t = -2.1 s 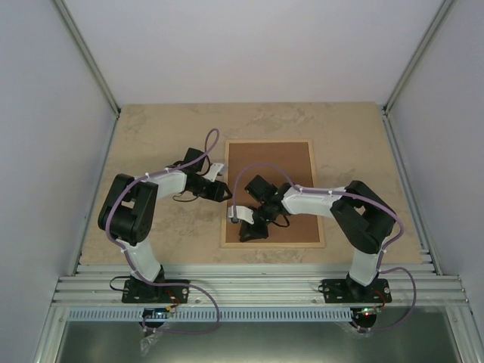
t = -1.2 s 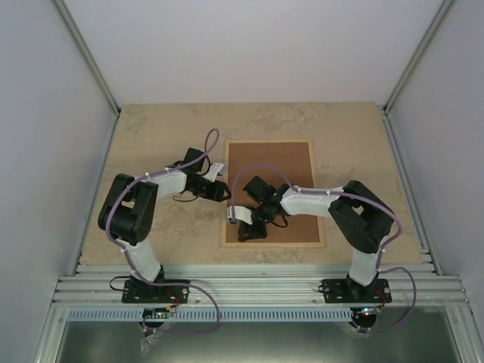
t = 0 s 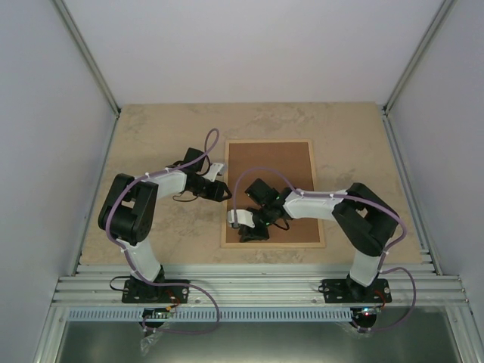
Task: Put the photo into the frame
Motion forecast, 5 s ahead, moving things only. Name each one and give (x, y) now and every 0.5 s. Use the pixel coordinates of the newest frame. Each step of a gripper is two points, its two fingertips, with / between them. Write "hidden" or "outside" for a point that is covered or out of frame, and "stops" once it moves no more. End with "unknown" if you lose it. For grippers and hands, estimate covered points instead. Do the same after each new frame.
wooden picture frame with brown backing: (271, 192) (271, 192) (271, 192) (272, 192) (272, 192) (272, 192) (272, 192) (273, 192) (274, 198) (276, 209) (278, 213)
robot's left gripper: (222, 195)/(231, 197) (222, 195)/(231, 197) (222, 195)/(230, 197) (220, 194)/(230, 197) (223, 195)/(228, 205) (237, 214)/(239, 223) (210, 180)/(221, 184) (220, 197)/(231, 200) (225, 190)/(230, 193) (237, 183)/(240, 189) (223, 174)/(232, 183)
robot's right gripper: (242, 241)/(241, 234) (242, 242)/(241, 234) (239, 240)/(238, 232) (246, 229)/(247, 220) (277, 213)/(278, 207) (286, 222)/(287, 218) (278, 206)/(279, 203) (282, 200)/(283, 197) (282, 196)/(284, 192) (280, 195)/(281, 192) (276, 196)/(278, 194)

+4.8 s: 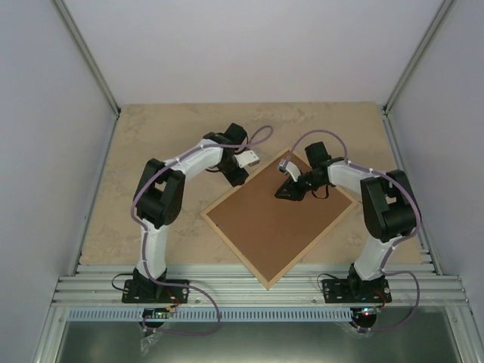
robot's left gripper: (235, 174)/(242, 183) (221, 176)/(230, 185) (220, 187)/(228, 195) (219, 189)/(228, 196) (220, 189)/(227, 197) (221, 189)/(230, 198) (225, 182)/(234, 190) (220, 190)/(228, 197) stops

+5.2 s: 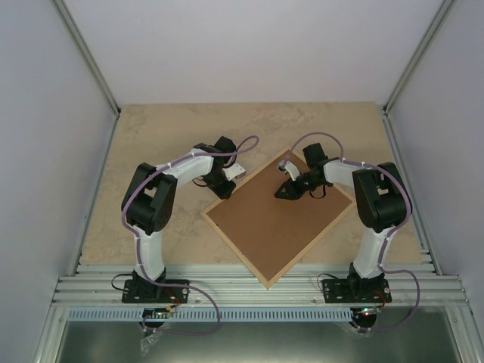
wooden picture frame with brown backing: (278, 213) (278, 213) (278, 213) (278, 213) (278, 213) (278, 213) (278, 213) (278, 213) (276, 212) (276, 212) (264, 215)
robot's left gripper: (223, 192)/(228, 197) (222, 192)/(228, 196) (223, 192)/(227, 196) (224, 194)/(227, 197) (222, 192)/(228, 199) (231, 162)/(240, 169) (253, 153)/(263, 159) (237, 156)/(246, 160) (228, 154)/(237, 157) stops
robot's right gripper: (276, 195)/(279, 193) (276, 195)/(279, 193) (276, 195)/(278, 193) (276, 195)/(278, 193) (276, 195)/(278, 193) (287, 176)/(290, 173) (303, 161)/(309, 158) (284, 163)/(288, 160) (275, 155)/(281, 151) (296, 153)/(303, 149) (275, 158)/(278, 156)

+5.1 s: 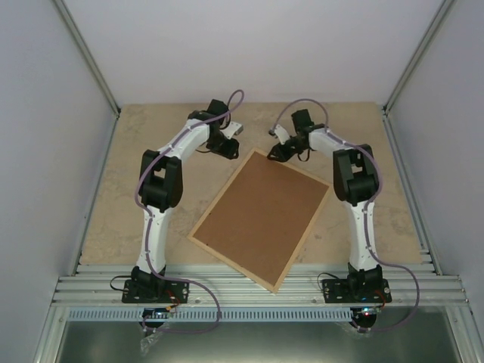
robot's left gripper: (227, 153)/(237, 157) (228, 155)/(237, 159) (230, 154)/(239, 158) (228, 157)/(236, 160) (228, 159)/(236, 162) (229, 161)/(237, 164) (230, 162)/(237, 164) (230, 162)/(237, 165) (227, 160)/(238, 165) (221, 160)/(233, 164) (220, 163)/(231, 166)
robot's right gripper: (268, 158)/(272, 155) (286, 149)/(291, 146) (301, 170)/(307, 165) (291, 166)/(297, 160) (272, 161)/(276, 157) (266, 168)/(269, 165) (266, 170)/(269, 167) (266, 170)/(269, 167) (265, 169)/(268, 166) (298, 156)/(308, 152) (322, 187)/(327, 189)

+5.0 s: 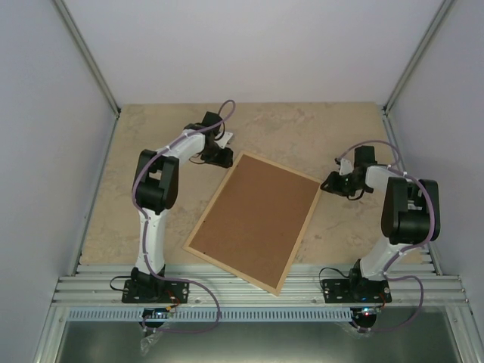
wooden picture frame with brown backing: (257, 219) (257, 218) (257, 216) (258, 214) (254, 216) (248, 219) (245, 218) (263, 206) (268, 206) stops
robot's left gripper: (220, 163)/(231, 166) (223, 165)/(231, 167) (225, 170)/(231, 171) (224, 169)/(233, 172) (220, 170)/(233, 173) (221, 170)/(233, 172) (219, 170)/(231, 171) (215, 170)/(228, 170) (219, 172)/(231, 171) stops
robot's right gripper: (322, 187)/(327, 189) (319, 184)/(322, 185) (312, 176)/(316, 177) (307, 175)/(313, 175) (301, 171)/(311, 171) (299, 188)/(312, 189) (298, 192)/(307, 195) (294, 156)/(304, 159) (305, 166)/(316, 167) (310, 177)/(315, 177) (306, 178)/(312, 178)

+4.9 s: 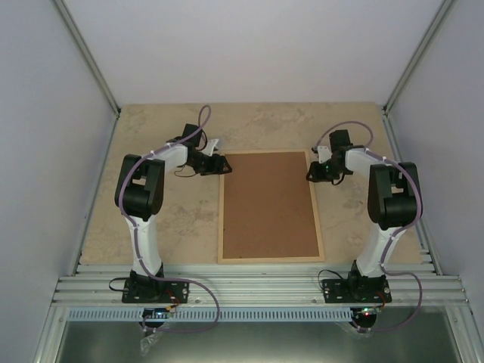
wooden picture frame with brown backing: (268, 206) (270, 202) (272, 199) (273, 199) (274, 199) (273, 198) (271, 196) (267, 199) (263, 202) (258, 208) (256, 209)
robot's left gripper: (220, 173)/(231, 172) (220, 172)/(231, 172) (219, 172)/(230, 171) (220, 171)/(231, 171) (220, 171)/(231, 170) (220, 170)/(231, 169) (215, 167)/(230, 167) (208, 140)/(225, 146) (229, 137)/(242, 142) (237, 148)/(247, 151) (234, 154)/(241, 160)
robot's right gripper: (307, 178)/(312, 178) (302, 175)/(311, 174) (297, 167)/(309, 166) (301, 162)/(312, 162) (302, 163)/(310, 163) (301, 162)/(308, 160) (302, 158)/(305, 157) (296, 158)/(299, 157) (283, 147)/(286, 146) (280, 134)/(280, 133) (283, 148)/(297, 143)

